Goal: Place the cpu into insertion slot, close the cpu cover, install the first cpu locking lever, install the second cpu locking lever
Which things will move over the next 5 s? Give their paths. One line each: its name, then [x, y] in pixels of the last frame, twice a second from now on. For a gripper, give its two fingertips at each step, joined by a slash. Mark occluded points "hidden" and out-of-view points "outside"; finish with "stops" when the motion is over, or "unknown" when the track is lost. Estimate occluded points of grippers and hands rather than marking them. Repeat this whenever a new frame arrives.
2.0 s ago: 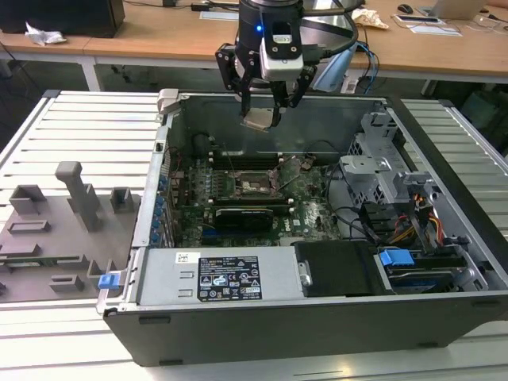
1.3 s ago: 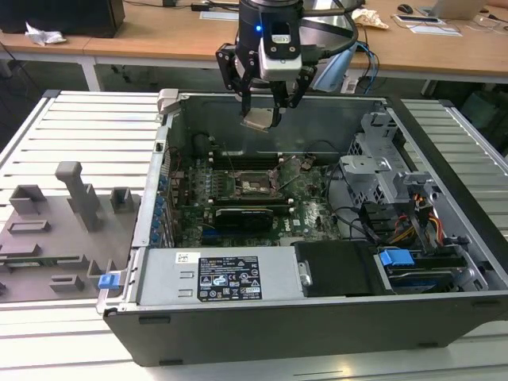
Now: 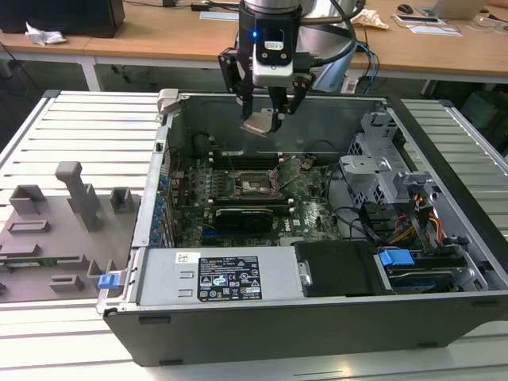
gripper: [273, 131]/[249, 122] [273, 135]/[249, 124] [272, 137]/[250, 126] [272, 139]/[251, 127] [272, 139]/[252, 127] stops

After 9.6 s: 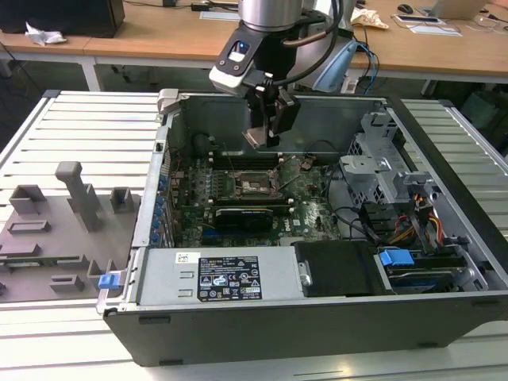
silver CPU chip: [259, 137] [259, 138] [259, 139] [258, 141] [258, 142] [258, 144] [258, 145] [258, 147] stops
gripper: [270, 147]/[257, 132] [269, 149]/[258, 133] [269, 151]/[258, 134] [268, 152]/[259, 135] [268, 153]/[259, 136] [267, 155]/[258, 138] [266, 156]/[258, 140] [266, 158]/[258, 141] [266, 160]/[257, 143] stops

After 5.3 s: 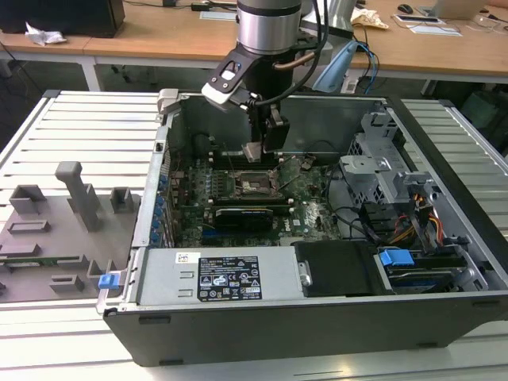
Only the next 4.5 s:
silver CPU chip: [257, 152] [257, 152] [257, 152] [257, 153] [257, 154] [257, 154] [257, 155] [257, 156] [257, 159] [256, 162]
gripper: [265, 163]/[257, 146] [265, 163]/[258, 146] [265, 164]/[258, 147] [265, 164]/[258, 147] [264, 165]/[258, 148] [264, 166]/[258, 149] [264, 166]/[258, 149] [264, 168]/[258, 151] [263, 171]/[258, 154] [262, 173]/[259, 156]

